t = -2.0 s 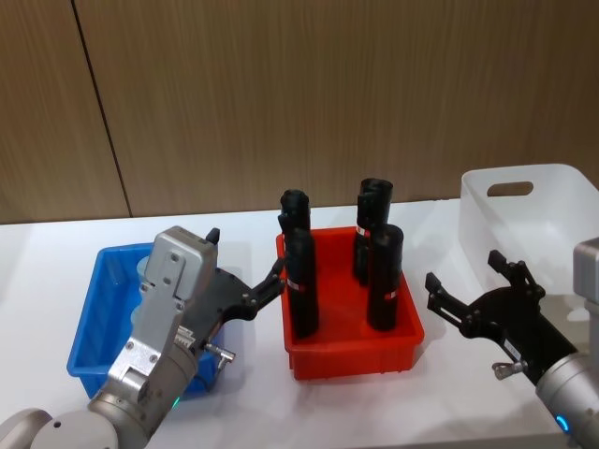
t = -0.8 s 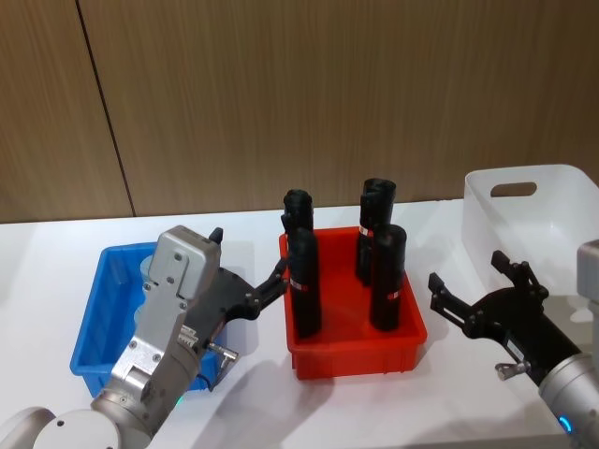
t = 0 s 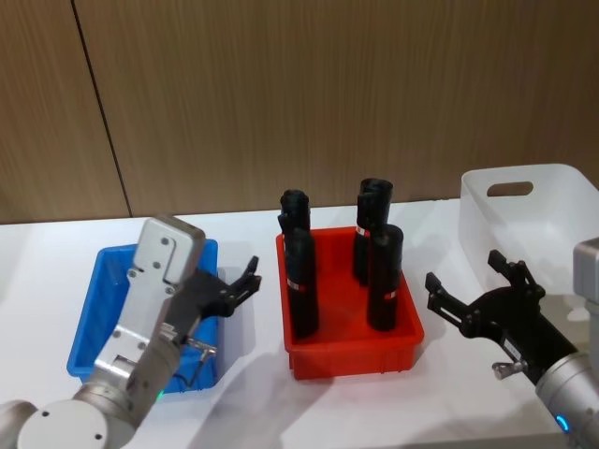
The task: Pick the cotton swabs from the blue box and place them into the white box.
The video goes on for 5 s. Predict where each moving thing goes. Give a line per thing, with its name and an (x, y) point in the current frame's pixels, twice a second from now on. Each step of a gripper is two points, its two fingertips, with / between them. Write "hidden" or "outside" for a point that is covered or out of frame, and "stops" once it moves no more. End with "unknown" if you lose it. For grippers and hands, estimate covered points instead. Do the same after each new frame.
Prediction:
cotton swab jar with blue lid: hidden (154, 331) (154, 331) (154, 331) (154, 331) (154, 331) (156, 331) (160, 319) (176, 271) (221, 235) (274, 220)
robot's left gripper: (187, 242)/(249, 267) (135, 273)/(196, 289) (115, 297)/(173, 309) (114, 304)/(168, 315) (118, 305)/(170, 316) (126, 314)/(176, 325) (137, 321)/(178, 331) (142, 306)/(175, 318) (161, 252)/(194, 271) (204, 212)/(239, 232) (256, 201)/(289, 220)

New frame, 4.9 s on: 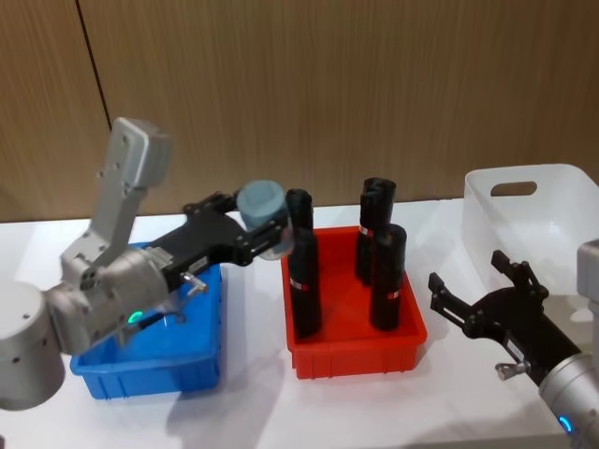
cotton swab jar with blue lid: (266, 220) (308, 222) (327, 215) (346, 209) (365, 203) stops
robot's left gripper: (246, 201)/(280, 220) (291, 201)/(322, 219) (329, 189)/(358, 208) (346, 182)/(374, 202) (351, 179)/(378, 200) stops
robot's right gripper: (430, 276)/(490, 254) (430, 276)/(490, 254) (430, 276)/(490, 254) (430, 276)/(490, 254) (407, 276)/(465, 248) (388, 271)/(443, 241) (390, 261)/(445, 235) (385, 252)/(438, 226) (370, 245)/(421, 219) (358, 240)/(408, 213) (348, 239)/(397, 211)

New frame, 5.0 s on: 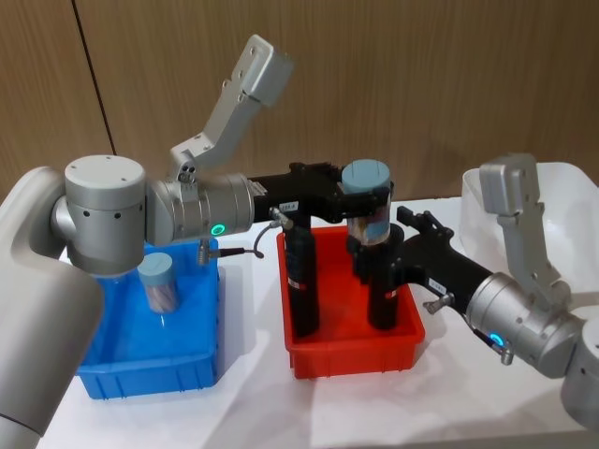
cotton swab jar with blue lid: (367, 202) (370, 202) (372, 198) (374, 194) (382, 191) (410, 194) (444, 196) (500, 193) (533, 215) (532, 264) (532, 264)
robot's right gripper: (348, 239)/(397, 211) (345, 234)/(393, 206) (353, 223)/(386, 205) (357, 218)/(390, 200) (359, 217)/(392, 199) (376, 221)/(409, 204) (430, 219)/(464, 207) (489, 211)/(524, 204) (521, 212)/(561, 206) (523, 215)/(578, 207) (525, 213)/(579, 206)

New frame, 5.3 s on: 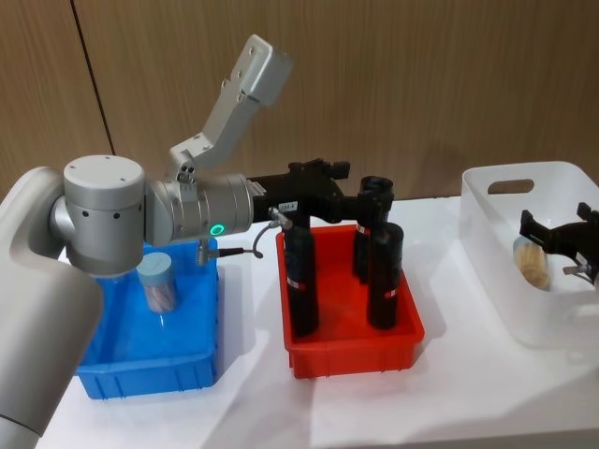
robot's left gripper: (346, 174)/(386, 204) (334, 181)/(376, 213) (302, 197)/(348, 230) (272, 212)/(322, 245) (240, 227)/(296, 258) (217, 238)/(277, 266) stops
robot's right gripper: (525, 213)/(580, 206) (519, 217)/(573, 209) (495, 232)/(550, 220) (468, 250)/(525, 234) (439, 270)/(498, 249) (430, 276)/(490, 255) (430, 276)/(491, 254) (432, 275)/(491, 253) (428, 266)/(483, 244) (412, 254)/(460, 232) (389, 248)/(431, 224)

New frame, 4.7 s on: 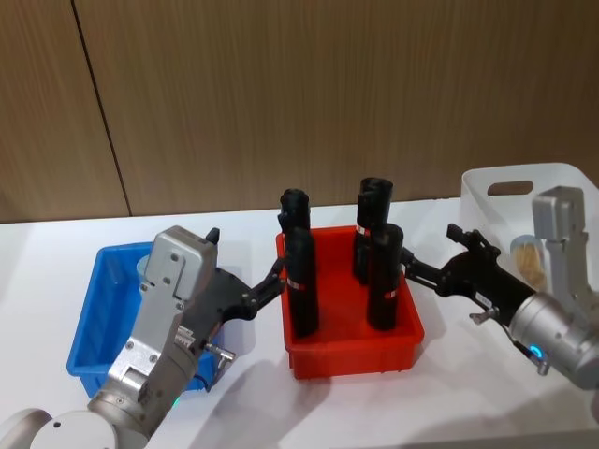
black roll with red label: (385, 277) (385, 277) (385, 277) (385, 277) (385, 277) (385, 276) (386, 275) (387, 273) (387, 240) (416, 181) (477, 149)
robot's right gripper: (403, 251)/(449, 228) (381, 247)/(422, 222) (371, 245)/(409, 219) (368, 243)/(405, 217) (367, 241)/(403, 216) (364, 244)/(399, 219) (364, 244)/(394, 223) (370, 237)/(389, 225) (374, 203)/(393, 190) (402, 142)/(425, 129) (461, 107)/(489, 94)

